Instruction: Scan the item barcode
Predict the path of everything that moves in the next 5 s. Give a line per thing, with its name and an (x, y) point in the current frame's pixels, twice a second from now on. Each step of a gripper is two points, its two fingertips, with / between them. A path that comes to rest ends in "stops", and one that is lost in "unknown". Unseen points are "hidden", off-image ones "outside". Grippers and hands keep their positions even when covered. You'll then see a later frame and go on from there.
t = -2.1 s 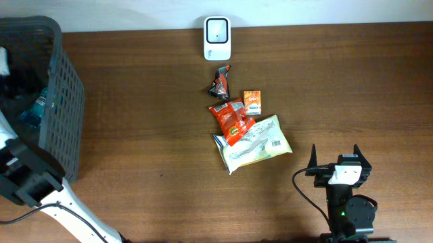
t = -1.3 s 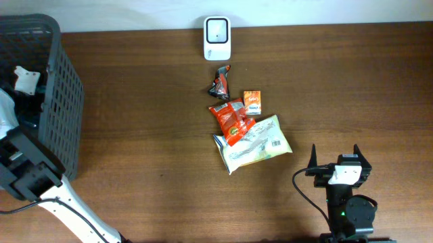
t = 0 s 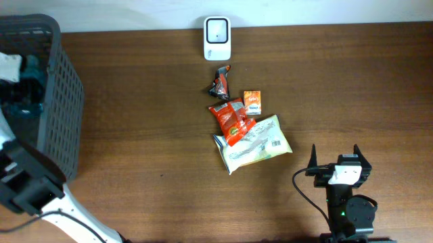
teal mouthwash bottle: (28, 88) (16, 47) (76, 27) (190, 40) (213, 79) (198, 97) (189, 109) (189, 115) stops
robot's left gripper: (23, 94)/(44, 93) (3, 50)/(28, 52) (68, 10)/(84, 24) (187, 31)/(203, 48) (216, 90)/(228, 102) (191, 98)/(206, 108) (182, 110)/(198, 118) (175, 113)/(200, 125) (174, 75)/(202, 89) (142, 82)/(173, 85) (122, 69)/(158, 72)

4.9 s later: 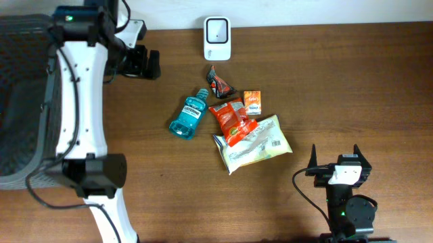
robot's left gripper: (125, 72)/(159, 74) (116, 67)/(154, 70) (115, 67)/(153, 70) (131, 62)/(166, 65) (104, 24)/(146, 25) (37, 38)/(80, 26) (25, 46)/(65, 30) stops
robot's right gripper: (315, 146)/(353, 145) (315, 146)/(353, 145) (315, 146)/(353, 145) (278, 170)/(312, 143) (284, 171)/(320, 137) (271, 142)/(278, 95) (266, 107)/(272, 90) (249, 104)/(276, 100) (193, 86)/(225, 81) (194, 91)/(223, 102) (178, 94)/(206, 104)

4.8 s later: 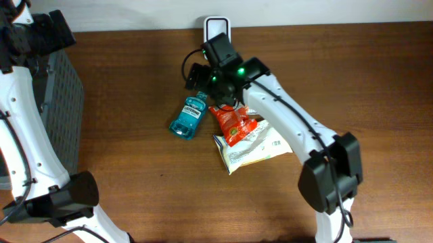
teal mouthwash bottle: (189, 115) (189, 115) (189, 115) (193, 115) (208, 113) (208, 113) (208, 113) (208, 113) (208, 113) (207, 106) (212, 67)
robot's right gripper: (188, 83)/(217, 95) (170, 103)/(196, 110) (170, 112)/(195, 116) (178, 118)/(203, 122) (192, 110)/(217, 110) (196, 113)/(220, 109) (193, 114)/(217, 110) (195, 116)/(217, 112) (198, 115)/(215, 112) (201, 117)/(218, 113) (200, 67)/(217, 66)

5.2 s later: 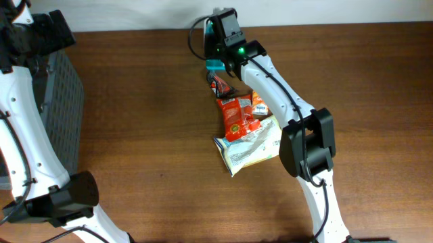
teal mouthwash bottle: (215, 43) (210, 34) (232, 33) (315, 52) (403, 82) (425, 122) (430, 135) stops
robot's right gripper: (207, 42)/(224, 42) (202, 33)/(218, 31) (218, 33)/(234, 32) (340, 25)/(357, 33) (400, 81)/(412, 92) outside outside outside (417, 127)/(417, 127) (412, 137)/(413, 137) (411, 133)/(412, 134)

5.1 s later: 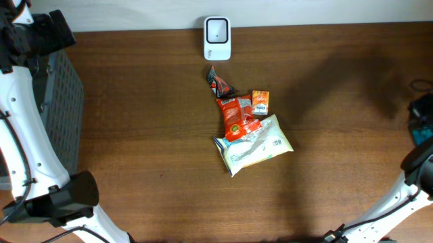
small orange tissue pack: (260, 103) (260, 103) (260, 103) (259, 102) (252, 98) (244, 94) (248, 83) (256, 71) (261, 61) hidden hidden
red snack pouch: (237, 117) (237, 117) (237, 117) (237, 118) (232, 118) (228, 119) stops
robot's right gripper: (408, 121)/(408, 122) (301, 72)/(319, 80) (259, 88)/(279, 91) (259, 102)/(270, 104) (253, 101)/(253, 101) (246, 93)/(246, 93) (246, 95)/(246, 95) (257, 98)/(257, 98) (257, 44)/(257, 44) (234, 9)/(235, 9) (225, 24)/(226, 24)

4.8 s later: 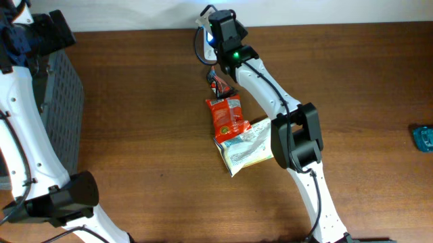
small orange tissue pack: hidden (230, 16) hidden (417, 100) (423, 114) stops
black and red snack packet: (219, 83) (219, 83) (219, 83) (219, 83) (219, 83) (219, 83) (219, 83) (219, 83) (220, 77) (220, 70) hidden
robot's right gripper: (227, 25)/(227, 25) (235, 15)/(235, 15) (344, 45)/(344, 45) (430, 101)/(430, 102) (416, 96)/outside (320, 67)/(337, 76) (215, 71)/(232, 63) (213, 84)/(225, 78) (216, 83)/(220, 81) (218, 72)/(219, 72) (229, 32)/(229, 31)

